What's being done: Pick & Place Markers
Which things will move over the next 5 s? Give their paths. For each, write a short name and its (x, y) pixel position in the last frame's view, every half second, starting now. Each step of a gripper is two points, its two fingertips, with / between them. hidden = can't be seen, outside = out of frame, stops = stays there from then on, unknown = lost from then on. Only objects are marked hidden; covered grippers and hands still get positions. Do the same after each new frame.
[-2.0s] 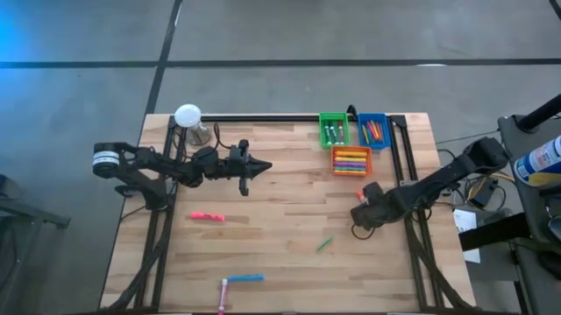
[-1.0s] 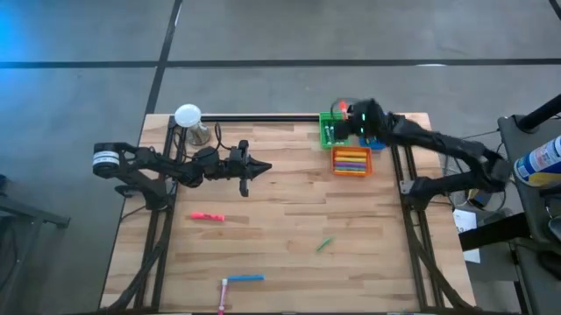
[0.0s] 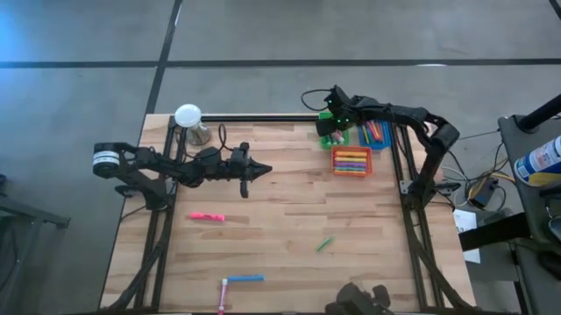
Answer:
pink highlighter: (208, 216) (208, 216) (208, 216) (208, 216) (208, 216) (208, 216) (215, 214) (233, 206) (252, 198) (282, 195) (288, 194)
robot's left gripper: (272, 168)/(272, 168) (271, 171)/(271, 171) (273, 185)/(273, 186) (262, 205)/(262, 210) (215, 209)/(215, 215) (205, 212)/(205, 217) (204, 214)/(205, 219) (205, 215)/(206, 219) (250, 200)/(250, 203) (286, 193)/(285, 196) (289, 192)/(289, 195)
robot's right gripper: (329, 129)/(335, 127) (331, 143)/(333, 141) (327, 158)/(328, 157) (328, 159)/(329, 157) (327, 159)/(328, 158) (327, 159)/(328, 158) (327, 158)/(327, 157) (327, 159)/(327, 157) (328, 180)/(329, 176) (314, 198)/(315, 189) (300, 199)/(302, 190)

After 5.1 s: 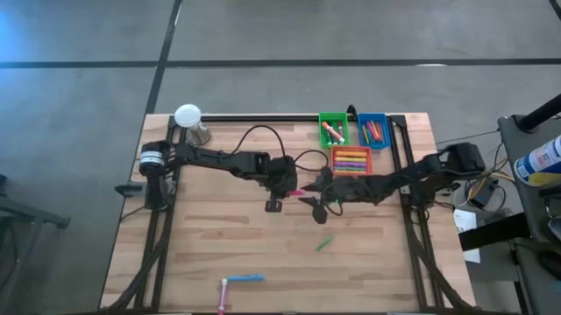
pink highlighter: (288, 193) (289, 193) (325, 174) (352, 160) stops
robot's left gripper: (289, 192)/(289, 195) (290, 192)/(289, 195) (285, 182)/(285, 189) (277, 179)/(277, 186) (274, 180)/(274, 185) (262, 176)/(262, 176) (258, 173)/(258, 173) stops
robot's right gripper: (298, 199)/(300, 190) (298, 195)/(299, 192) (330, 176)/(332, 173) (356, 160)/(358, 158) (355, 162)/(360, 160) (359, 161)/(363, 158) (335, 192)/(336, 191) (322, 240)/(330, 240) (322, 243)/(329, 244) (322, 240)/(325, 240) (321, 212)/(323, 212)

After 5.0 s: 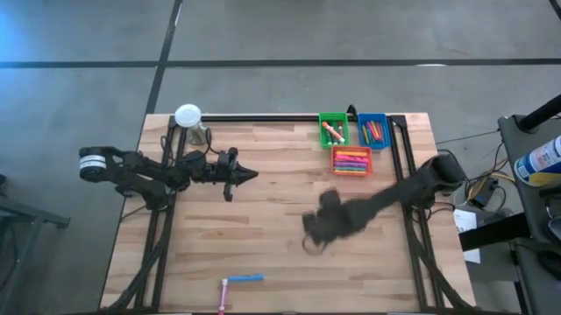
robot's left gripper: (258, 174)/(258, 174) (255, 176)/(255, 176) (255, 178)/(255, 178) (260, 181)/(260, 181) (258, 200)/(258, 200) (233, 232)/(235, 234) (223, 279)/(236, 285) (222, 306)/(237, 308) (217, 308)/(229, 309) outside (211, 307)/(214, 308)
robot's right gripper: (321, 212)/(323, 212) (362, 143)/(364, 142) (370, 131)/(372, 131) (362, 132)/(369, 130) (347, 146)/(348, 145) (341, 159)/(341, 158) (340, 165)/(341, 164) (340, 170)/(340, 169) stops

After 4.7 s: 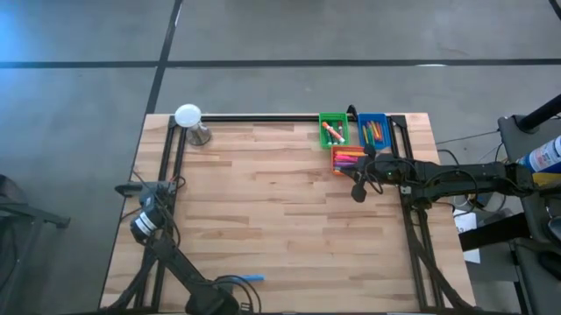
pink and white marker: hidden hidden hidden (281, 179) (284, 182) (285, 184) (285, 185) (293, 171) (316, 135) (329, 125) (333, 129)
robot's left gripper: (215, 313)/outside (201, 296)/(204, 297) (222, 227)/(224, 230) (272, 181)/(272, 183) (274, 185)/(274, 189) (270, 179)/(271, 184) (262, 156)/(262, 156) (254, 150)/(254, 150) stops
robot's right gripper: (340, 171)/(340, 169) (340, 171)/(340, 169) (341, 173)/(341, 171) (337, 184)/(338, 183) (337, 183)/(337, 182) (320, 184)/(322, 178) (291, 185)/(292, 176) (286, 189)/(286, 183) (296, 162)/(298, 159) (331, 128)/(334, 126) (332, 127)/(337, 124)

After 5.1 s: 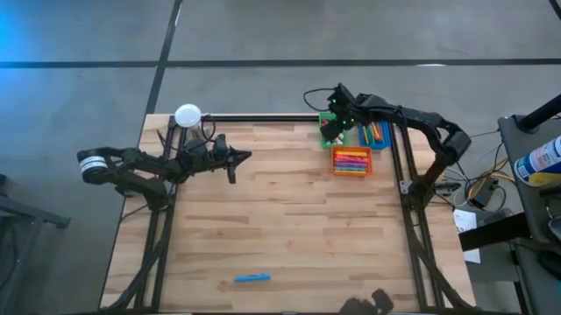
blue highlighter: (252, 277) (252, 277) (252, 277) (252, 277) (252, 277) (254, 272) (286, 231) (296, 211) (296, 209) (296, 212) (314, 196)
robot's left gripper: (252, 153)/(252, 153) (258, 186)/(258, 186) (251, 240)/(251, 240) (239, 271)/(239, 282) (239, 274)/(240, 286) (241, 274)/(241, 279) (269, 234)/(269, 238) (281, 212)/(281, 216) (281, 210)/(281, 213) (280, 211)/(280, 215) (279, 203)/(279, 209)
robot's right gripper: (332, 128)/(338, 125) (319, 168)/(319, 168) (320, 180)/(320, 180) (318, 189)/(318, 188) (318, 191)/(319, 190) (319, 190)/(319, 189) (330, 198)/(330, 197) (312, 222)/(313, 214) (301, 215)/(301, 207) (299, 214)/(299, 210) (313, 204)/(314, 201)

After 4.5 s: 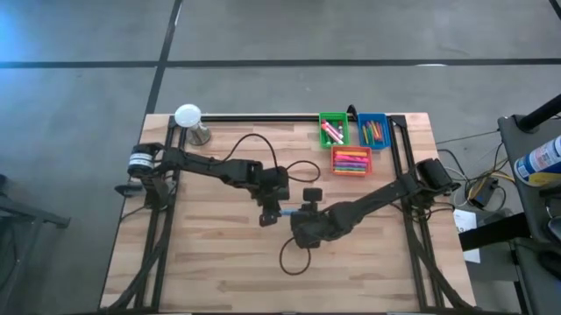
blue highlighter: (296, 212) (314, 196) (333, 180) (351, 164) stops
robot's left gripper: (280, 211)/(280, 215) (279, 203)/(279, 209) (266, 193)/(266, 195) (249, 179)/(249, 179) (234, 171)/(234, 171) (226, 171)/(226, 171) (221, 169)/(221, 169) (215, 154)/(215, 154) stops
robot's right gripper: (299, 214)/(299, 210) (313, 204)/(314, 201) (352, 166)/(353, 163) (353, 166)/(354, 160) (340, 164)/(340, 162) (345, 169)/(345, 169) (357, 167)/(357, 167) (357, 162)/(357, 162) stops

